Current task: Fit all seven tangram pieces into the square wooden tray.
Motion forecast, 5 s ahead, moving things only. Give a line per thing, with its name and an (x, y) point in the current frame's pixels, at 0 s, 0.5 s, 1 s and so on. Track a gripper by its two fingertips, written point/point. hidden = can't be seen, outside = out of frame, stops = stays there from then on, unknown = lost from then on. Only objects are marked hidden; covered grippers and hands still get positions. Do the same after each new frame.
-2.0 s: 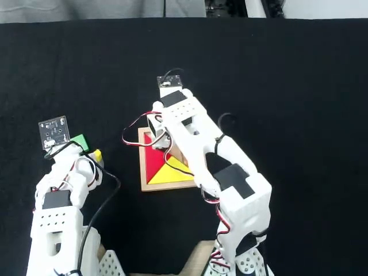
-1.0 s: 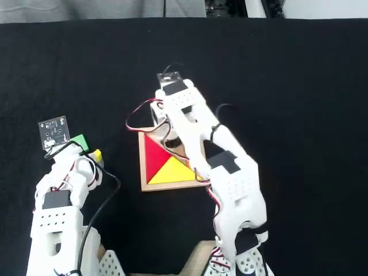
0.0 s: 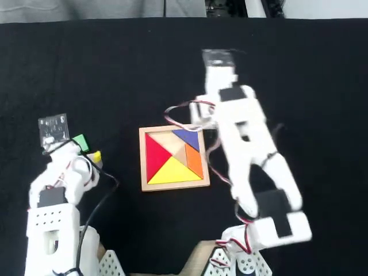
green square piece: (78, 145) (78, 145) (78, 145) (78, 145) (78, 145) (81, 144) (88, 141) (127, 139) (156, 141) (171, 143) (172, 143)
small light blue triangle piece: hidden hidden (66, 156) (64, 157) (56, 159) stops
left gripper: (69, 154)/(98, 152) (67, 154)/(98, 148) (65, 154)/(98, 144) (65, 152)/(97, 141) (63, 153)/(90, 141) (67, 148)/(93, 137) (72, 143)/(99, 135) (113, 137)/(139, 136) (143, 137)/(167, 143) (159, 138)/(181, 147) (160, 134)/(183, 143)
right gripper: (213, 130)/(219, 128) (221, 132)/(226, 131) (228, 134)/(232, 134) (228, 134)/(232, 134) (228, 134)/(232, 134) (228, 134)/(232, 134) (228, 134)/(232, 134) (238, 133)/(243, 134) (247, 132)/(252, 133) (252, 131)/(257, 132) (252, 131)/(257, 132)

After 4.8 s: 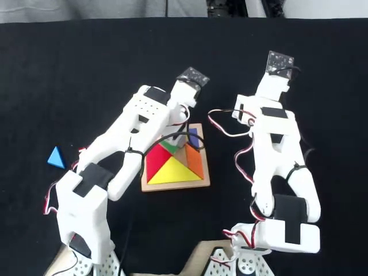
left gripper: (160, 137)/(182, 146) (159, 130)/(184, 137) (146, 126)/(170, 132) (144, 130)/(164, 136) (145, 134)/(165, 141) (141, 134)/(160, 141) (126, 129)/(146, 133) (110, 123)/(132, 126) (76, 122)/(101, 123) (56, 150)/(79, 148) (40, 169)/(61, 165)

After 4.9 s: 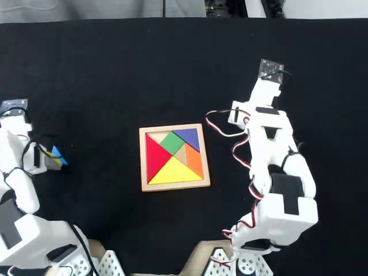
left gripper: (39, 171)/(60, 168) (41, 158)/(62, 153) (43, 145)/(65, 138) (43, 145)/(61, 143) (42, 150)/(56, 153) (39, 153)/(51, 160) (36, 155)/(46, 163) (46, 155)/(57, 170) (43, 153)/(56, 175) (47, 152)/(57, 174) (50, 150)/(58, 172)

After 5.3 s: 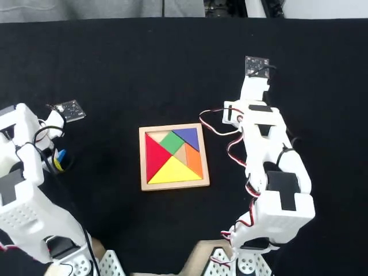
small light blue triangle piece: (57, 157) (64, 156) (116, 139) (157, 131) (165, 133) (163, 137) (161, 139) (159, 137) stops
left gripper: (52, 150)/(59, 171) (58, 149)/(64, 171) (108, 134)/(111, 152) (151, 127)/(149, 142) (159, 128)/(157, 144) (158, 131)/(156, 148) (157, 132)/(156, 147) (156, 130)/(158, 142) (156, 128)/(158, 139) (155, 125)/(157, 136) (161, 127)/(162, 140)
right gripper: (244, 135)/(249, 136) (243, 135)/(248, 136) (243, 135)/(248, 136) (253, 133)/(257, 134) stops

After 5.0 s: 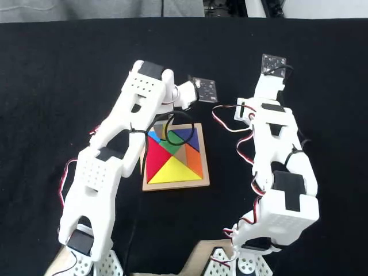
left gripper: (161, 127)/(162, 140) (144, 83)/(156, 82) (18, 26)/(36, 26) (5, 51)/(11, 51) (0, 76)/(1, 77) (27, 95)/(33, 95) (42, 107)/(46, 107) (58, 121)/(62, 121) (76, 133)/(89, 130) (89, 149)/(99, 147) (92, 166)/(99, 167)
right gripper: (255, 133)/(260, 134) (255, 133)/(260, 134) (255, 133)/(260, 134) (255, 121)/(260, 122) (251, 97)/(256, 98) (252, 88)/(257, 88) (258, 121)/(262, 120) (251, 117)/(256, 116) (237, 122)/(241, 122) (232, 133)/(236, 132) (229, 168)/(233, 167)

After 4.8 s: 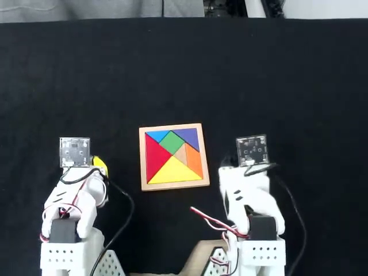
left gripper: (90, 156)/(96, 156) (94, 181)/(104, 182) stops
right gripper: (227, 155)/(231, 154) (232, 187)/(236, 186) stops

